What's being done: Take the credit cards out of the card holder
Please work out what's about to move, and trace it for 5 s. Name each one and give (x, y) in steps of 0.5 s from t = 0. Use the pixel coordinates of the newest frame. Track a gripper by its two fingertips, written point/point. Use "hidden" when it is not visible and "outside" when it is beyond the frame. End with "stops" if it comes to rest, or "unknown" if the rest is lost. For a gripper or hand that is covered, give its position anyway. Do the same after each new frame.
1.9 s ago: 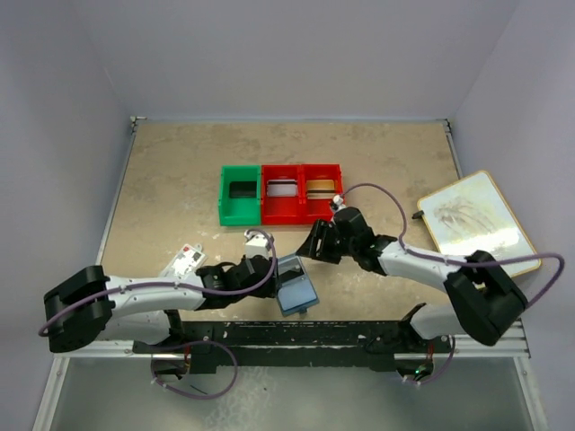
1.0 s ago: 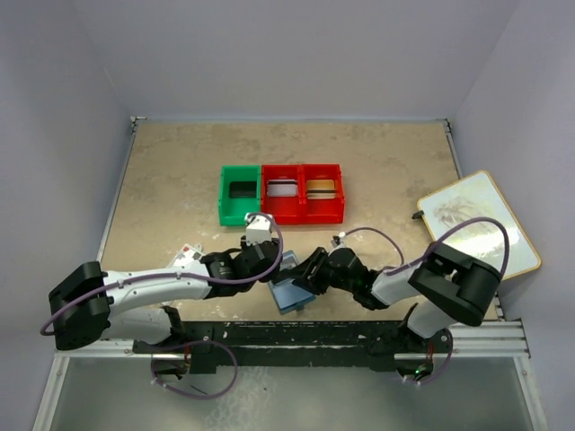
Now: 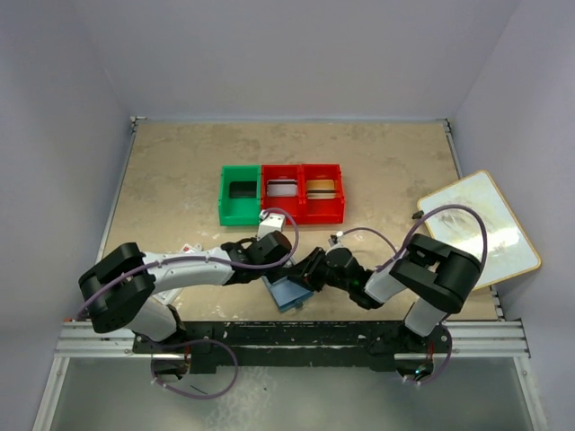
robot's right gripper: (284, 272)/(287, 276) (285, 275)/(285, 275) (286, 275)/(287, 275) (281, 271)/(282, 274) (281, 272)/(281, 272) (281, 271)/(281, 271) (284, 274)/(284, 274) (274, 266)/(279, 273) (279, 269)/(279, 269) (287, 275)/(287, 275) (282, 271)/(284, 273)

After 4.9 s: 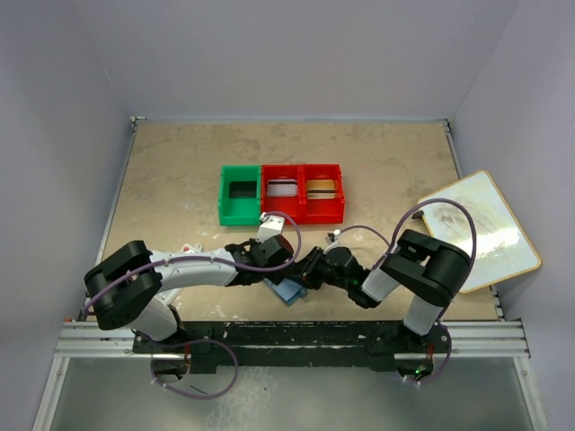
robot's right gripper: (283, 271)/(285, 274) (281, 270)/(282, 271) (275, 268)/(277, 270) (272, 268)/(275, 271) (271, 269)/(273, 271) (271, 271)/(272, 272) (268, 267)/(272, 270) (275, 269)/(275, 269) (279, 272)/(279, 272) (277, 276)/(277, 276) (277, 277)/(277, 277)

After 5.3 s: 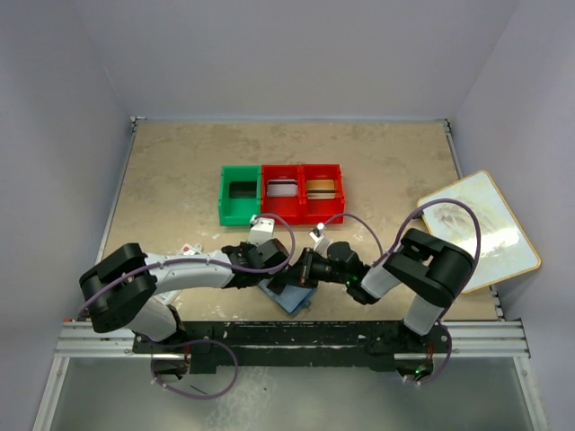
blue card holder: (285, 287) (280, 277) stops
black credit card: (279, 282) (275, 271) (279, 269) (282, 268) (286, 265) (291, 262) (293, 255) (293, 246) (293, 233) (289, 213) (271, 204)
robot's left gripper: (255, 265)/(258, 265) (254, 262)/(259, 262) (281, 280)/(285, 280) (281, 285)/(285, 285) (256, 266)/(265, 266) (242, 262)/(253, 261) (227, 242)/(242, 239) (173, 221)/(201, 211) (161, 217)/(190, 208) (152, 216)/(181, 206) (145, 217)/(174, 205)
robot's right gripper: (277, 279)/(277, 279) (272, 271)/(272, 271) (270, 270)/(270, 270) (270, 271)/(270, 271) (279, 277)/(279, 277) (287, 269)/(287, 269) (294, 258)/(294, 258) (291, 248)/(291, 248) (292, 235)/(292, 235) (286, 215)/(286, 215) (268, 196)/(268, 196)

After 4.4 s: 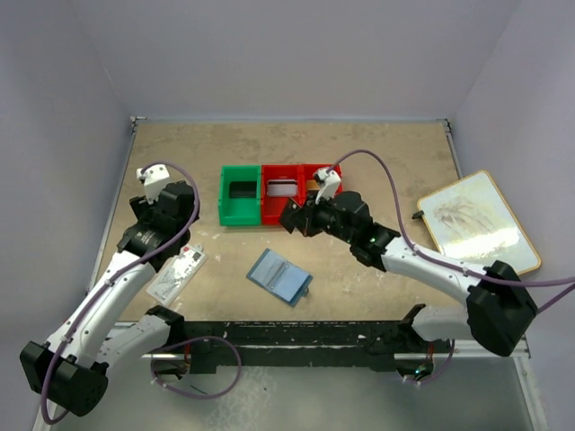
black credit card: (291, 215) (273, 205) (255, 196) (240, 188) hidden hidden hidden hidden hidden hidden hidden
robot's left gripper: (153, 217)/(181, 206) (146, 217)/(175, 205) (130, 219)/(159, 203) (126, 220)/(155, 203) (111, 226)/(138, 204) (110, 226)/(138, 204) (111, 226)/(138, 204) (112, 226)/(139, 204) (116, 225)/(143, 204) stops
robot's right gripper: (288, 217)/(288, 217) (271, 199)/(271, 199) (255, 182)/(255, 182) (246, 184)/(246, 184) (248, 181)/(248, 181) (250, 183)/(250, 183) (251, 187)/(252, 185) (245, 190)/(253, 181) (239, 194)/(251, 181) (238, 188)/(254, 177) (238, 186)/(250, 180)

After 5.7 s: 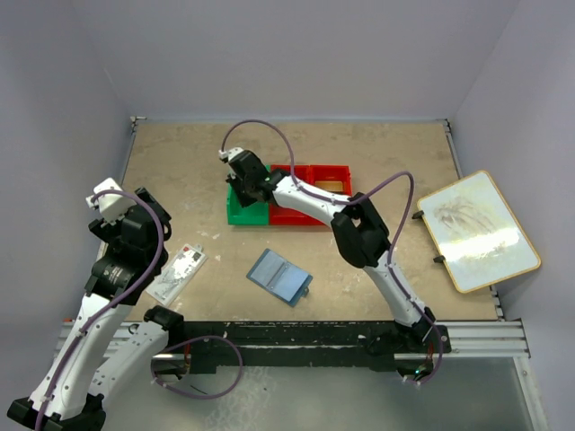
blue card holder: (279, 277) (279, 277) (279, 277) (279, 277) (279, 277) (279, 277) (279, 277) (278, 273) (274, 267) stops
robot's left gripper: (121, 223)/(149, 204) (121, 223)/(149, 204) (121, 223)/(149, 204) (121, 223)/(149, 204) (124, 223)/(152, 204) (137, 219)/(166, 203) (185, 216)/(208, 211) (236, 254)/(253, 251) (214, 251)/(227, 244) (194, 251)/(208, 242) (204, 248)/(219, 241)
robot's right gripper: (242, 199)/(242, 199) (244, 203)/(244, 203) (243, 198)/(243, 198) (241, 191)/(242, 191) (244, 179)/(253, 175) (274, 226)/(289, 223) (268, 262)/(280, 258) (267, 270)/(281, 267) (258, 261)/(277, 256) (249, 261)/(271, 253) (250, 262)/(267, 255)

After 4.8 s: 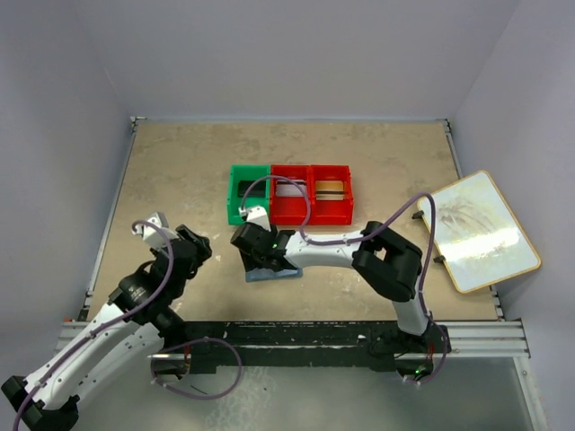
robot's left gripper: (193, 249)/(207, 240) (221, 254)/(234, 248) (231, 256)/(244, 251) (231, 259)/(244, 254) (237, 261)/(249, 256) (244, 268)/(248, 266) (246, 272)/(250, 270) stops

